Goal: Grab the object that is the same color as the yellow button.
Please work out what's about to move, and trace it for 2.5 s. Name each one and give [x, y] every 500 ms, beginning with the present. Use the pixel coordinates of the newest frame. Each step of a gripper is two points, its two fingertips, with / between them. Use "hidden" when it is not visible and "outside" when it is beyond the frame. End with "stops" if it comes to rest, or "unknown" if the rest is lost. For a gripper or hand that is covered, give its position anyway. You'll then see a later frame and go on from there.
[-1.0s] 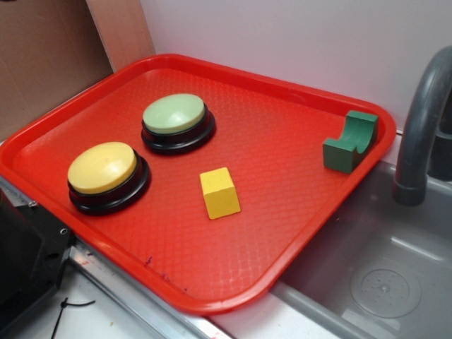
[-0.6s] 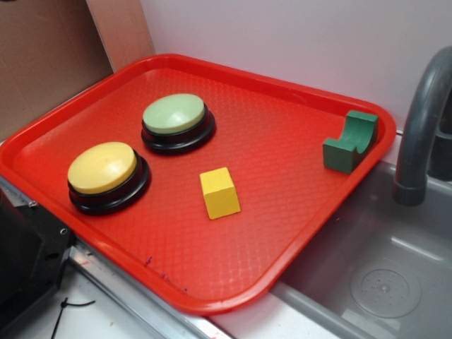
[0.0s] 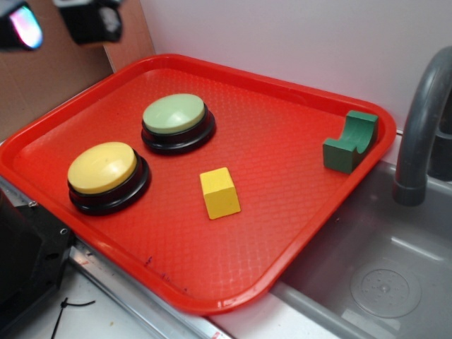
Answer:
yellow block: [220, 193] [220, 193] [220, 193] [220, 193] [228, 188] [213, 162]
robot's right gripper: [49, 56]/[112, 49] [144, 124]/[212, 107] [193, 181]/[257, 160] [202, 220]/[265, 203] [221, 210]/[266, 196] [200, 188]/[246, 188]

